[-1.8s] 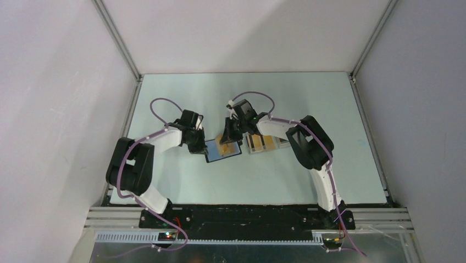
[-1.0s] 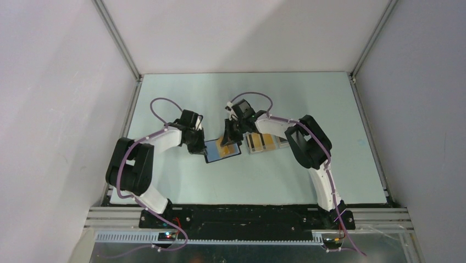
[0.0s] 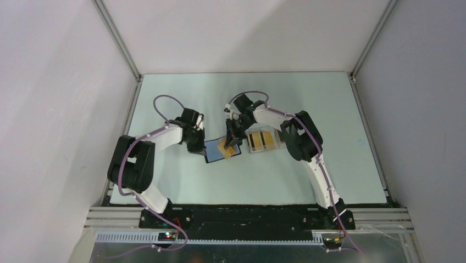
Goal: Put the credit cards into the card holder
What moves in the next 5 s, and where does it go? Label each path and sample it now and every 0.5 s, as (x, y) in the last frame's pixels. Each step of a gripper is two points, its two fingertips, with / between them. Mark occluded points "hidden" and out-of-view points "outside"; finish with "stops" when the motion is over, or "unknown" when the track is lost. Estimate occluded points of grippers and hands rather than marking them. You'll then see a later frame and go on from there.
gold credit card: (226, 148) (226, 150) (223, 151) (219, 150) (220, 146) (219, 145) (219, 145) (219, 147) stops
robot's right gripper: (226, 149)/(226, 149) (225, 151)/(225, 151) (222, 150)/(222, 150) (219, 150)/(219, 150) (218, 145)/(218, 145) (217, 145)/(217, 145) (217, 145)/(217, 145) (210, 144)/(219, 145) (211, 143)/(224, 143) (215, 143)/(225, 143) (215, 148)/(221, 148)

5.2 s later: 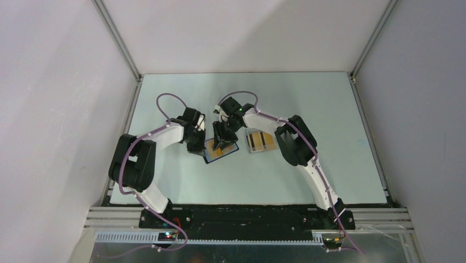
robot's left gripper: (205, 155)/(205, 155) (205, 155)/(205, 155) (204, 153)/(205, 153) (196, 147)/(200, 145) (204, 150)/(208, 148) (198, 151)/(202, 149) (200, 150)/(203, 148) (202, 151)/(206, 149) (210, 146)/(211, 146) (205, 147)/(207, 146) (202, 152)/(205, 150)

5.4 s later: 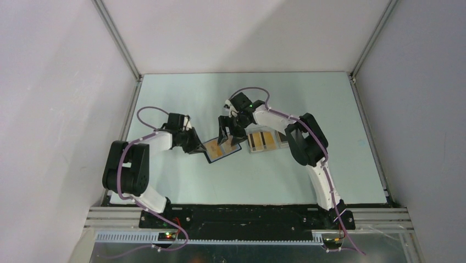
black card holder with blue sleeves: (221, 148) (221, 148) (221, 148) (221, 148) (221, 147) (222, 147) (223, 150) (221, 152) (220, 153) (214, 151) (211, 150)
robot's left gripper: (204, 150)/(205, 149) (202, 151)/(202, 151) (203, 151)/(203, 151) (192, 147)/(195, 145) (181, 137)/(184, 134) (185, 145)/(188, 142) (204, 143)/(206, 141) (211, 142)/(211, 142) (213, 142)/(213, 142) (202, 137)/(202, 137) (211, 139)/(211, 139)
robot's right gripper: (219, 145)/(231, 145) (215, 155)/(229, 150) (214, 153)/(228, 145) (209, 155)/(221, 147) (210, 153)/(219, 147) (210, 150)/(219, 147) (212, 147)/(220, 148) (214, 147)/(219, 149) (214, 147)/(221, 149) (218, 128)/(228, 131) (239, 125)/(252, 128)

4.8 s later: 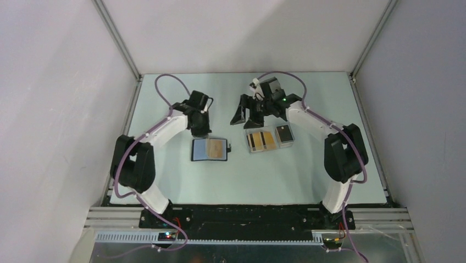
robot's left gripper: (207, 137)/(207, 137) (217, 140)/(221, 140) (221, 141)/(232, 140) (206, 148)/(212, 144) (222, 129)/(227, 126) (228, 130)/(233, 127) (235, 129)/(240, 126) (241, 127)/(246, 126) (244, 130)/(246, 129) (246, 140)/(248, 139) (247, 139)/(247, 139)
robot's right gripper: (231, 123)/(243, 127) (250, 126)/(263, 130) (255, 127)/(268, 130) (258, 138)/(272, 139) (259, 142)/(272, 141) (262, 141)/(265, 141) (268, 139)/(272, 140) (264, 139)/(276, 138) (258, 138)/(268, 139) (256, 140)/(260, 141) (257, 138)/(264, 139)

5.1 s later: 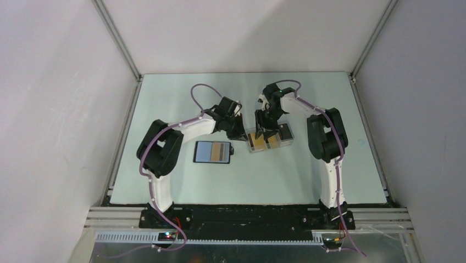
robot's right gripper: (257, 138)/(264, 139) (257, 142)/(265, 141) (260, 140)/(260, 140) (259, 140)/(259, 140) (258, 138)/(258, 138) (249, 135)/(249, 135) (247, 137)/(253, 138) (249, 136)/(255, 138) (247, 136)/(254, 138) (250, 141)/(251, 142) (252, 138)/(261, 140)

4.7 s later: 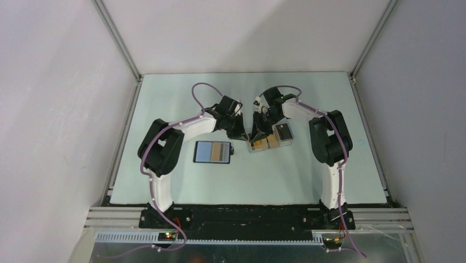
robot's right gripper: (250, 141)/(251, 142) (255, 136)/(268, 138) (261, 140)/(263, 141) (267, 140)/(267, 140) (258, 136)/(270, 137) (255, 137)/(265, 138) (257, 142)/(268, 141) (256, 140)/(264, 141) (256, 139)/(261, 140) (254, 138)/(264, 140) (258, 141)/(263, 141)

